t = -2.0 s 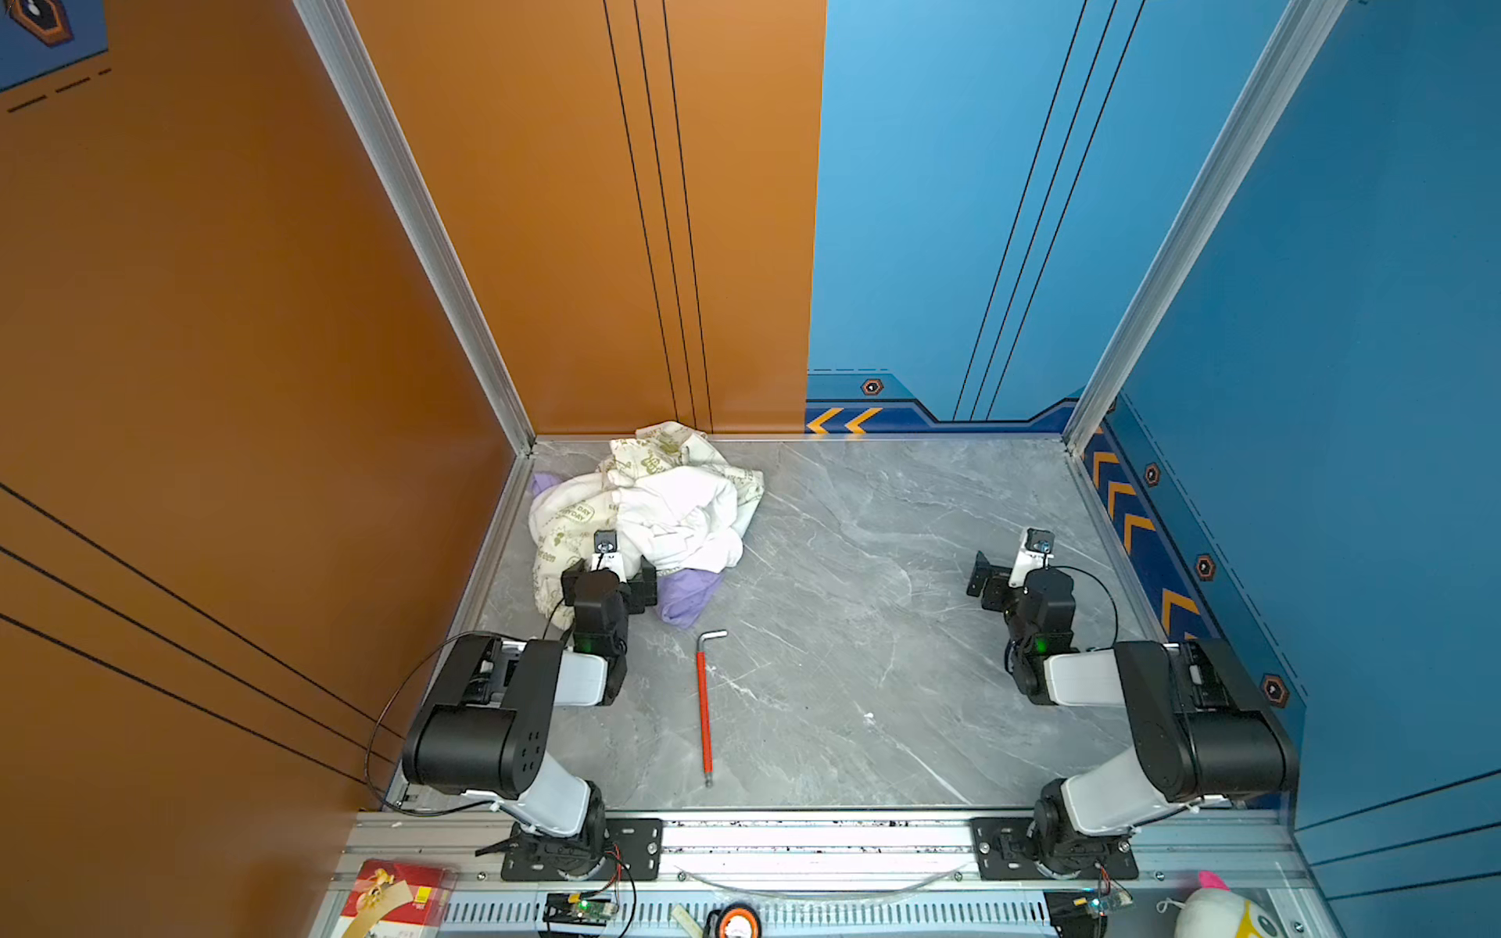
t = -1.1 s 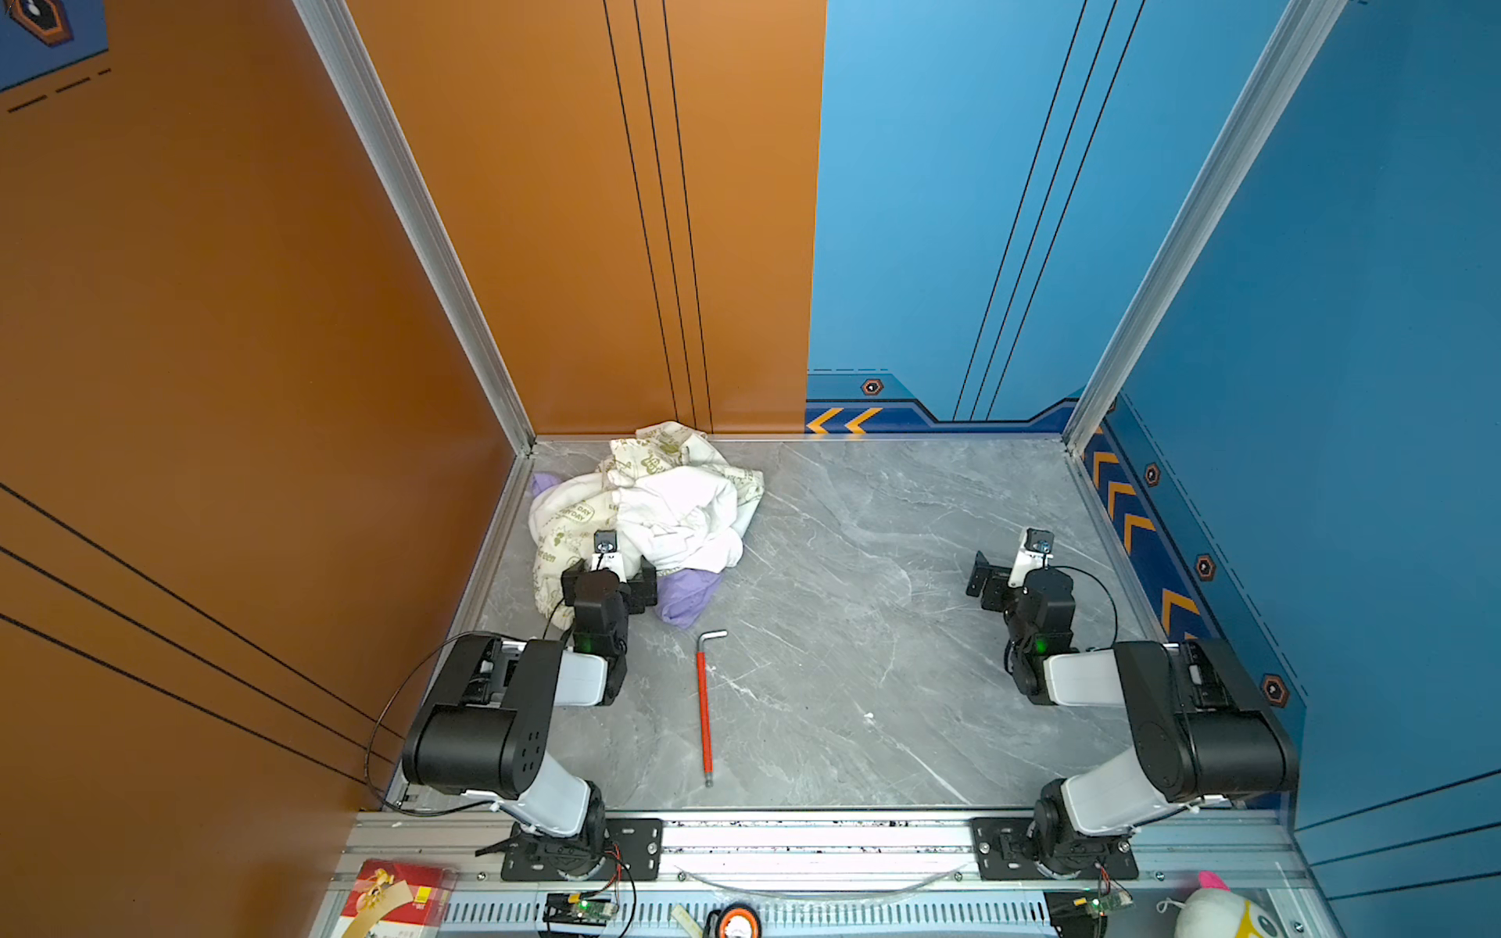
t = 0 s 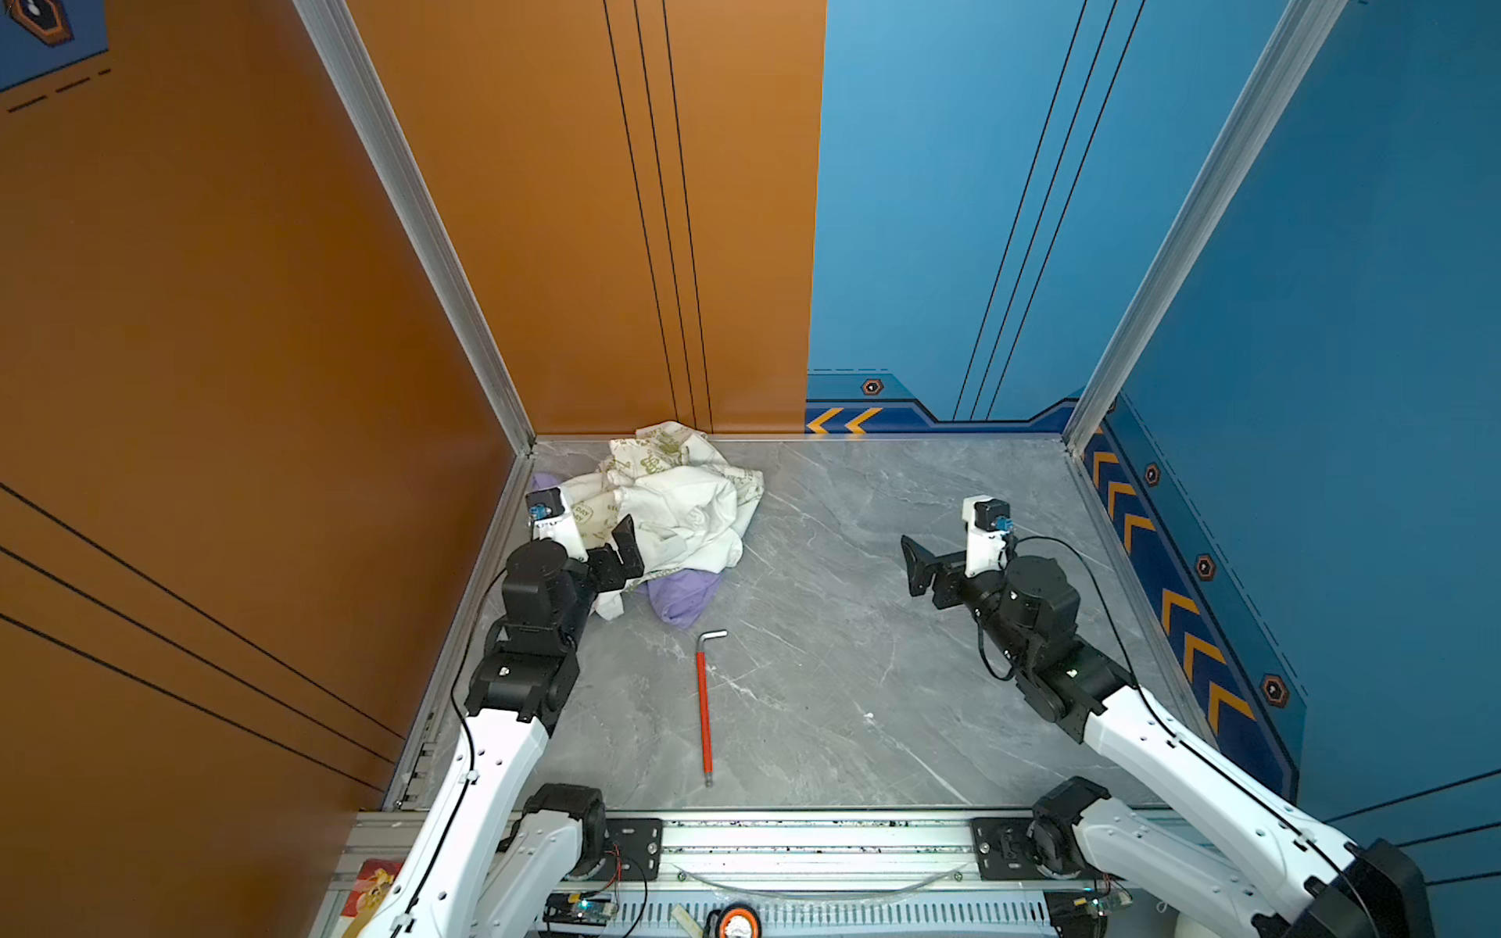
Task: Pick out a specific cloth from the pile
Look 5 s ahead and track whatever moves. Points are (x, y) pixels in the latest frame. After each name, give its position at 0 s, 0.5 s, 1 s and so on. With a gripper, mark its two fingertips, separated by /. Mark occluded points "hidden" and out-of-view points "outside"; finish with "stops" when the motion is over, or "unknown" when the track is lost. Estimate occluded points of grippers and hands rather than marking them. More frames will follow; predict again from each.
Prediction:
purple cloth: (652, 558) (652, 558) (652, 558) (652, 558) (652, 558) (647, 544) (669, 525) (683, 490) (706, 514) (736, 589) (750, 612)
plain white cloth: (678, 518) (678, 518) (678, 518) (678, 518) (678, 518) (671, 507) (670, 497) (675, 497) (687, 507) (703, 524) (708, 530)
robot's left gripper: (563, 530)/(630, 519) (611, 620)/(658, 598) (636, 625)/(669, 599) (650, 618)/(670, 597) (669, 605)/(670, 604) (665, 550)/(666, 549) (650, 480)/(651, 480) (634, 380)/(635, 379) (684, 402)/(685, 402) (757, 578)/(779, 579) (677, 534)/(736, 556)
robot's right gripper: (904, 539)/(964, 527) (816, 584)/(869, 554) (798, 585)/(850, 551) (802, 580)/(854, 545) (802, 581)/(854, 546) (799, 584)/(851, 548) (799, 584)/(851, 548) (797, 586)/(849, 550) (795, 586)/(847, 549) (804, 575)/(854, 547) (795, 590)/(838, 569)

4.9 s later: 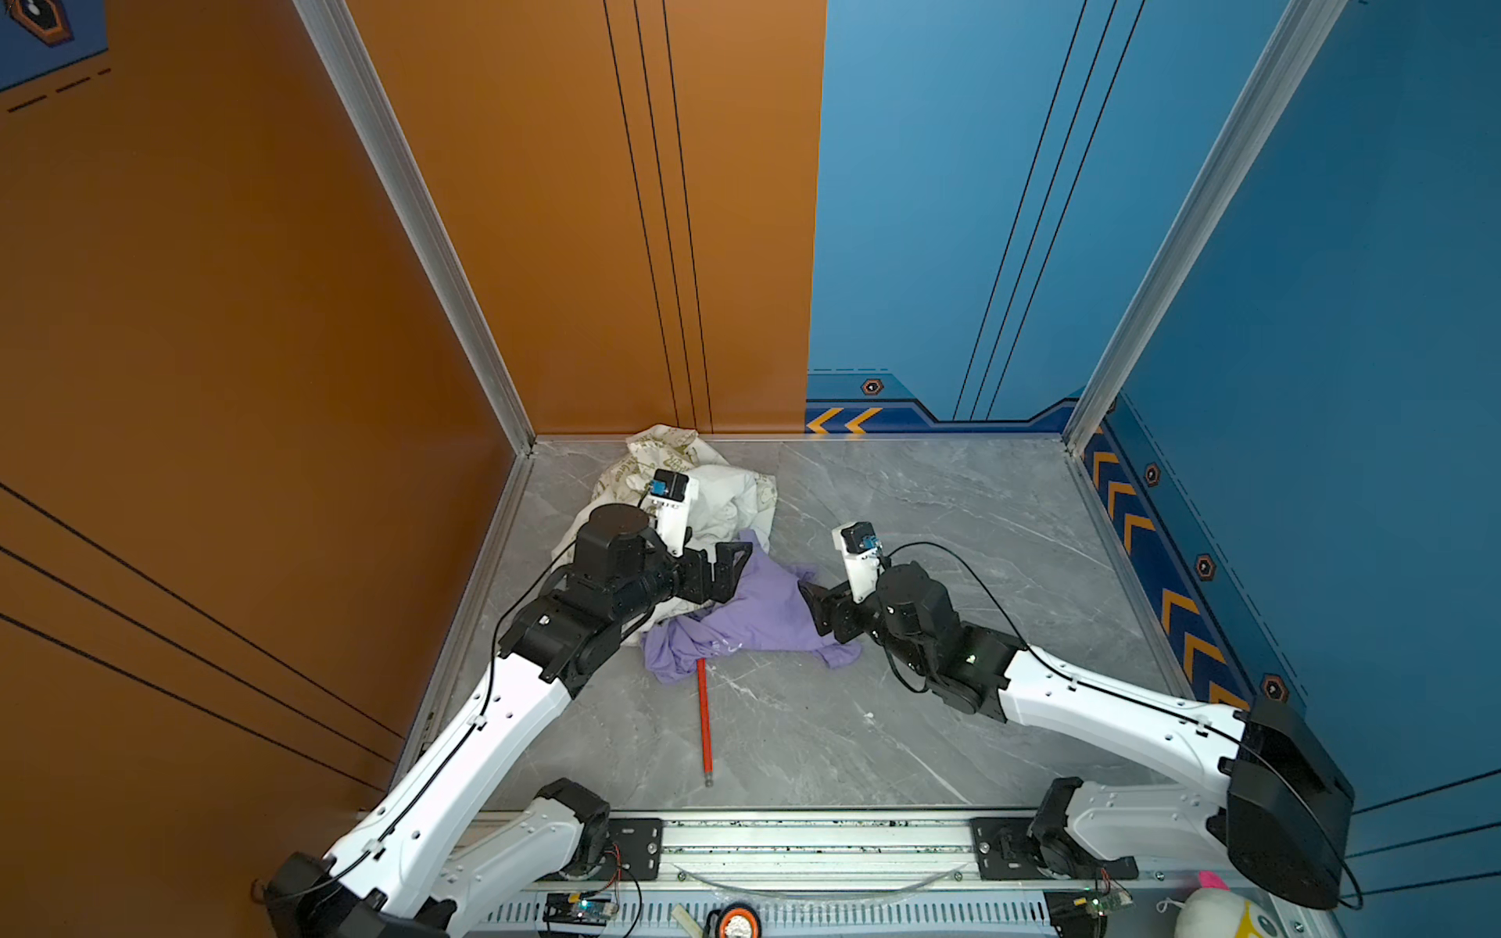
purple cloth: (750, 612) (746, 612) (741, 605) (741, 603) (725, 611) (709, 613) (750, 569) (801, 519) (899, 466) (973, 423) (950, 507)
robot's left gripper: (693, 533)/(750, 549) (629, 561)/(693, 590) (589, 578)/(658, 596) (574, 579)/(646, 592) stops
robot's right gripper: (800, 585)/(844, 563) (756, 611)/(794, 589) (707, 635)/(738, 608) (719, 632)/(720, 631) (707, 578)/(708, 577) (693, 534)/(695, 533) (716, 474)/(718, 473) (799, 413)/(801, 412) (935, 362)/(937, 362) (1012, 299)/(1013, 300) (993, 488)/(995, 489)

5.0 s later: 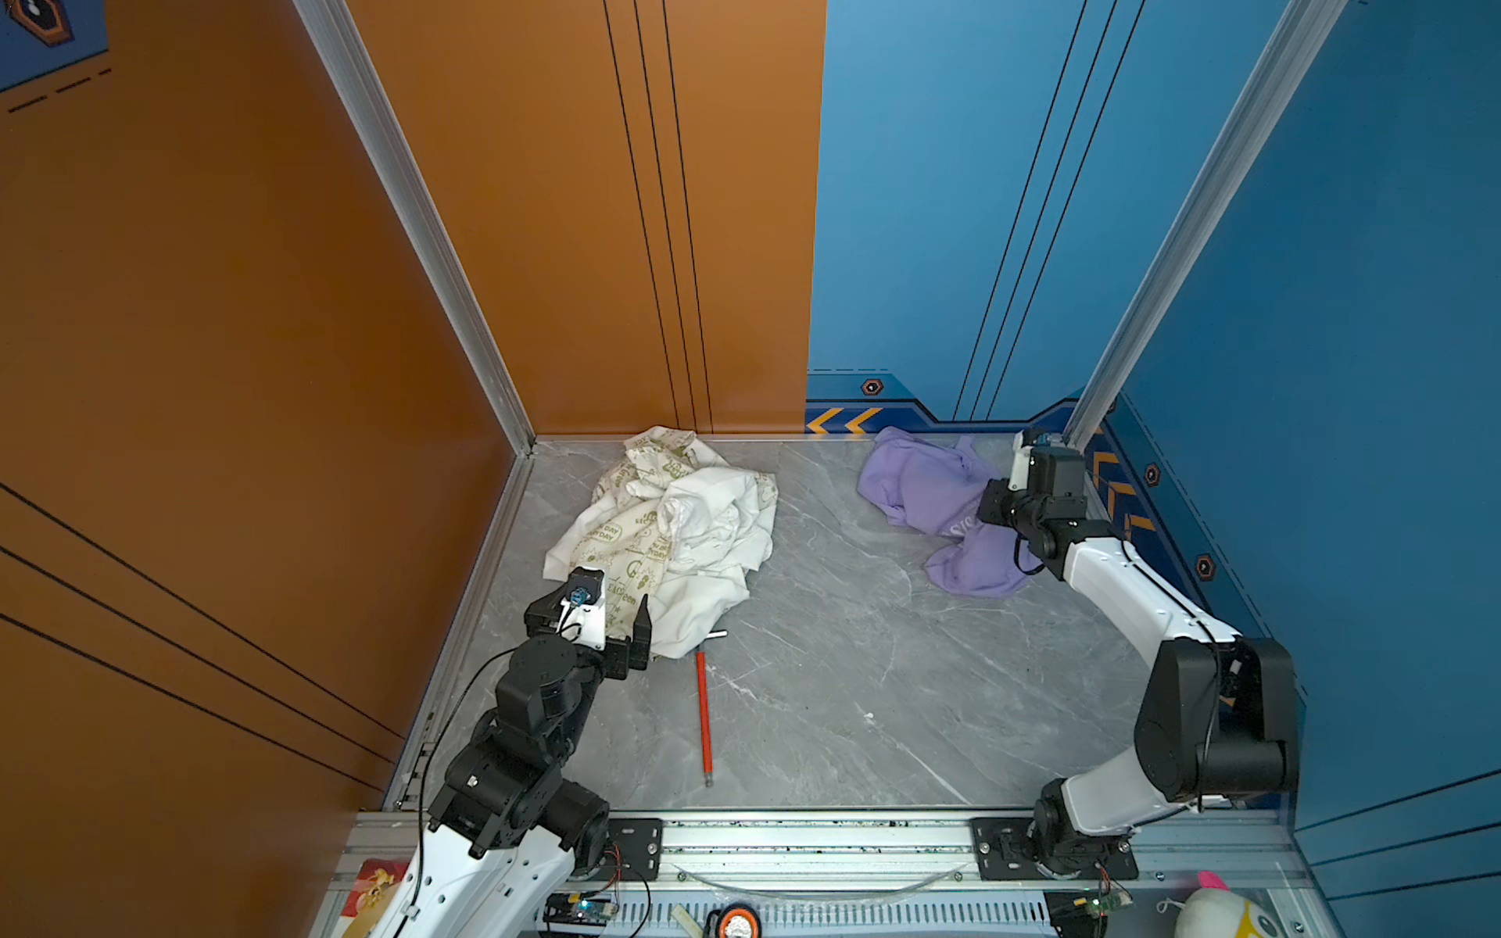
purple cloth: (950, 507) (957, 514) (959, 518) (964, 521) (966, 521) (1004, 471) (995, 513) stops
robot's right gripper: (993, 489)/(995, 489) (1035, 547)/(1045, 551) (998, 488)/(1044, 500) (945, 508)/(980, 503) (979, 494)/(980, 494) (1045, 375)/(1047, 376) (1005, 530)/(1045, 540) (988, 498)/(1030, 510) (975, 561)/(1019, 581) (971, 566)/(1015, 589) (996, 495)/(1049, 516)

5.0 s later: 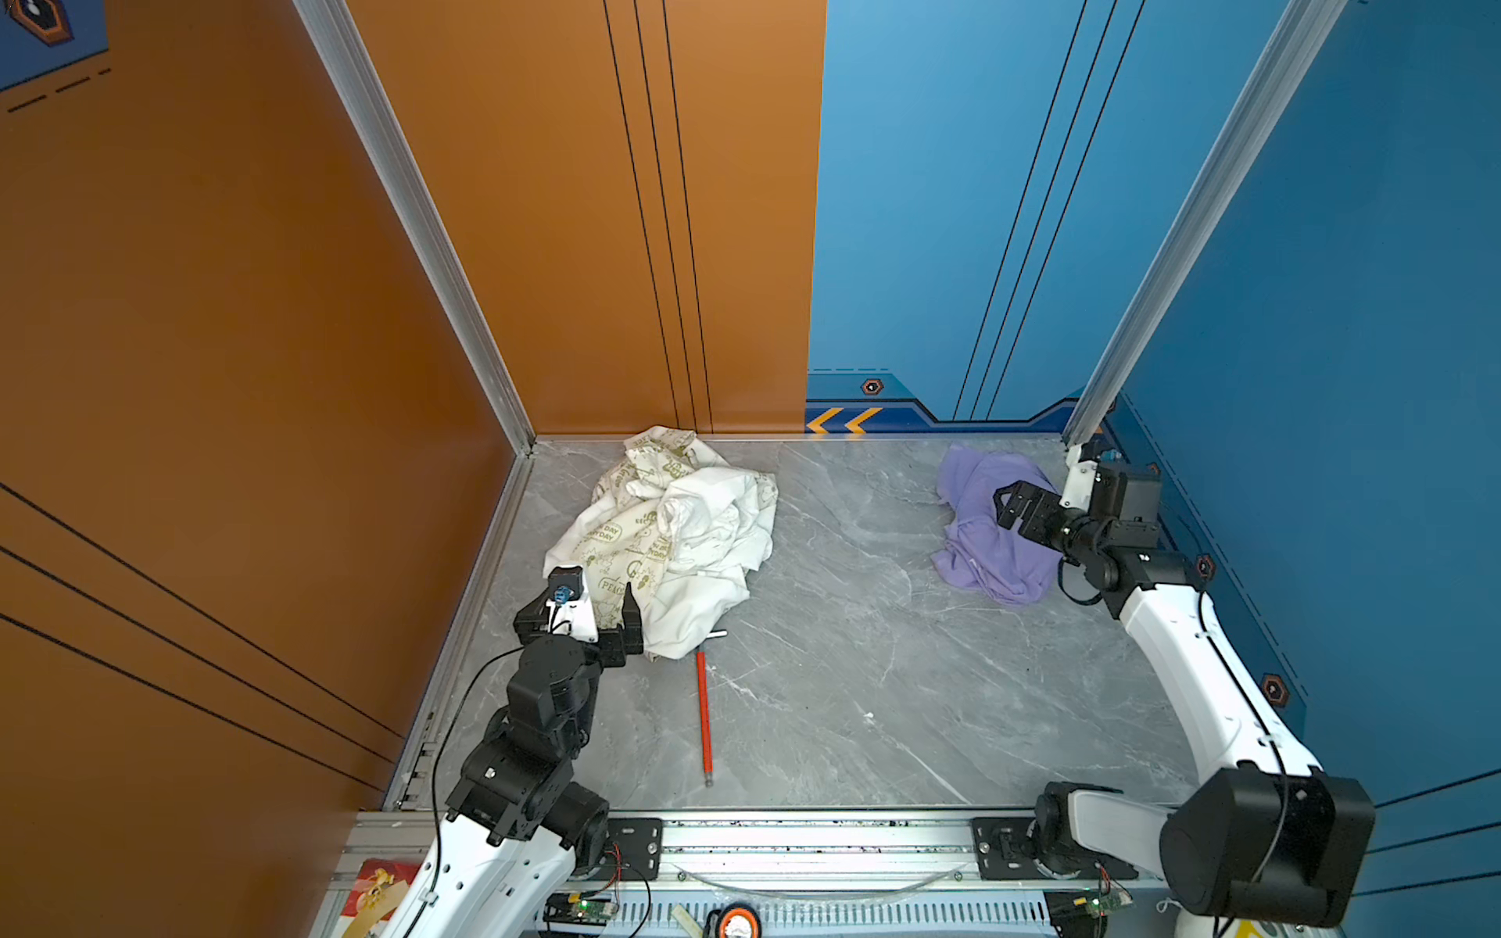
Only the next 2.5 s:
robot's left gripper: (555, 589)/(628, 587) (544, 592)/(609, 577) (551, 590)/(612, 577) (574, 582)/(632, 575) (579, 563)/(637, 557) (578, 564)/(636, 558)
robot's right gripper: (996, 495)/(1048, 517) (983, 556)/(1039, 568) (976, 571)/(1032, 577) (969, 567)/(1025, 571) stops

